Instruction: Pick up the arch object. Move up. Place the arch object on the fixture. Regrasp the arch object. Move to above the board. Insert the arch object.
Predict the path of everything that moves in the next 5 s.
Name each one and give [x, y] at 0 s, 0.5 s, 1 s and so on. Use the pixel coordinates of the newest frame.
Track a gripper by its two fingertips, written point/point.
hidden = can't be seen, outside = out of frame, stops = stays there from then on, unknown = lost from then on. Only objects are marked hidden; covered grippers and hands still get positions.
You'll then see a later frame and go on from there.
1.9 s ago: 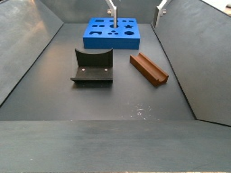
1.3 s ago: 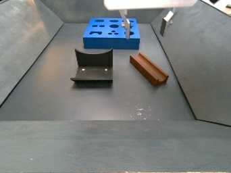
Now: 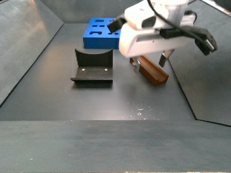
brown arch block: [149, 69] [149, 70] [148, 70] [148, 69] [147, 65] [148, 57] [150, 49] [151, 34] [152, 19] [145, 11] [131, 6]
gripper: [137, 71]/[159, 65] [142, 80]/[162, 74] [148, 78]/[157, 75] [146, 78]/[155, 75] [145, 75]/[155, 72] [148, 65]/[158, 63] [150, 57]/[160, 55] [153, 42]/[164, 41] [156, 25]/[168, 24] [138, 16]/[152, 17] [121, 11]/[134, 12]

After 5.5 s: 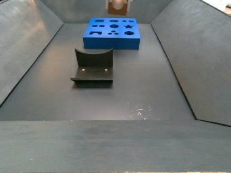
brown arch block: [118, 1] [107, 9] [98, 17] [92, 29] [92, 49] [92, 54] stops
gripper: [110, 8]/[123, 10] [98, 19]/[113, 20] [86, 22]/[101, 22] [86, 42]/[100, 42] [87, 63]/[99, 63] [86, 67]/[98, 67] [77, 59]/[104, 59] [72, 39]/[103, 39] [70, 13]/[101, 12] outside outside

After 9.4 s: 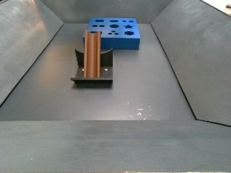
brown arch block: [92, 55] [92, 55] [92, 55] [92, 55] [95, 49] [95, 34] [95, 15] [96, 3] hidden hidden hidden
gripper: outside [78, 0]/outside [81, 23]/[109, 20] [81, 40]/[107, 37] [88, 38]/[100, 37] [88, 21]/[100, 20] [87, 0]/outside outside outside outside outside

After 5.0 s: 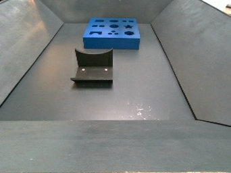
brown arch block: hidden hidden hidden hidden hidden hidden hidden [109, 0] [106, 0] [104, 1] [102, 2]

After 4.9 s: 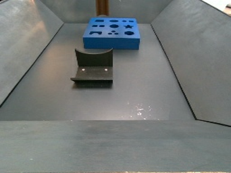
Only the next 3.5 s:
brown arch block: [102, 2] [100, 4] [99, 5] [97, 7] [94, 10] [92, 12] [92, 14] [94, 15]
gripper: outside outside outside outside outside outside [86, 2]/[96, 1] [88, 6]/[98, 5]

